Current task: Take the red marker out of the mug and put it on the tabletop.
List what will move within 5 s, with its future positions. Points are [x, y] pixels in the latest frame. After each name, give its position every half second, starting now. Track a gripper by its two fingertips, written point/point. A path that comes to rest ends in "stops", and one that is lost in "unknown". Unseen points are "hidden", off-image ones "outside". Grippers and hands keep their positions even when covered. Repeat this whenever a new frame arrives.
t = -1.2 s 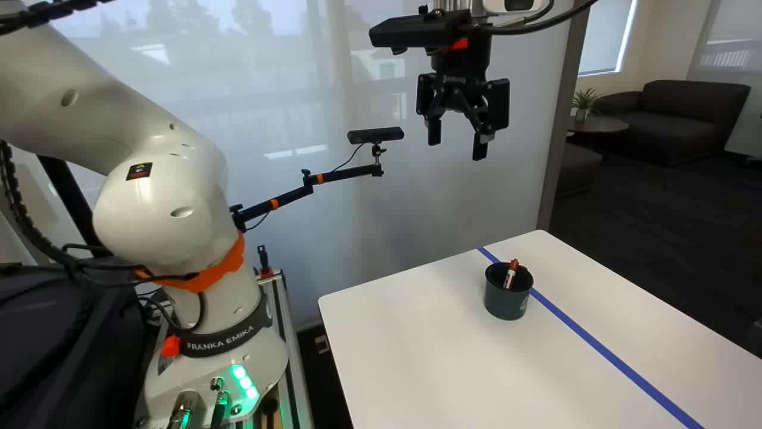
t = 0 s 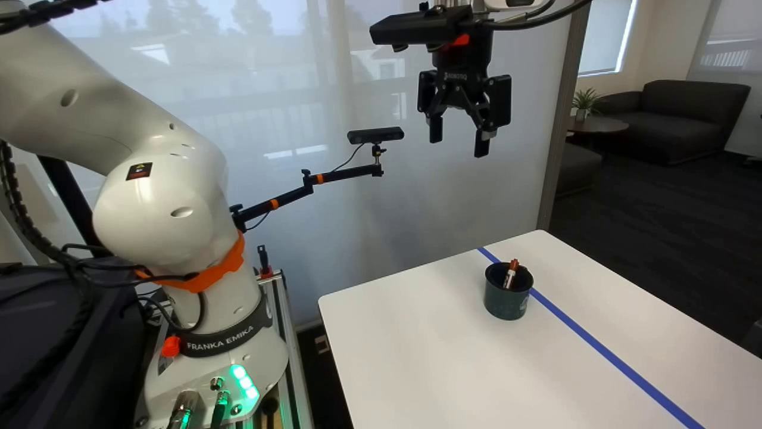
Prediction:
gripper: [481, 156]/[438, 144] [485, 159]/[442, 146] [538, 203]/[485, 190] [550, 234]/[499, 225] [538, 241]/[494, 233] [529, 252]/[487, 238] [530, 251]/[489, 239] [529, 260]/[489, 247] [524, 268]/[490, 257] [517, 271]/[495, 264] [519, 277]/[498, 270]

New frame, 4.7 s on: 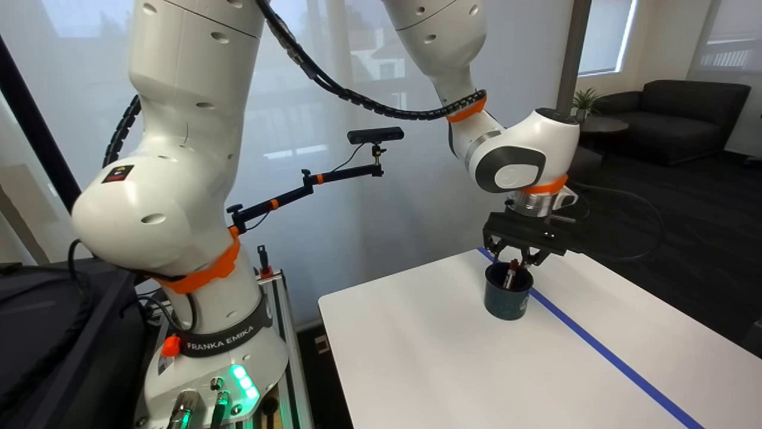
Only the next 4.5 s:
red marker: [507, 281] [507, 281] [507, 281] [506, 279] [506, 267] [498, 263] [486, 290] [474, 330] [469, 360] [481, 365]
gripper: [518, 272]/[495, 265] [519, 280]/[500, 273] [520, 282]/[504, 276] [512, 277]/[504, 274] [513, 266]/[505, 264] [510, 246]/[502, 243] [494, 285]/[485, 280] [482, 331]/[474, 323] [484, 359]/[477, 351] [496, 366]/[489, 357]

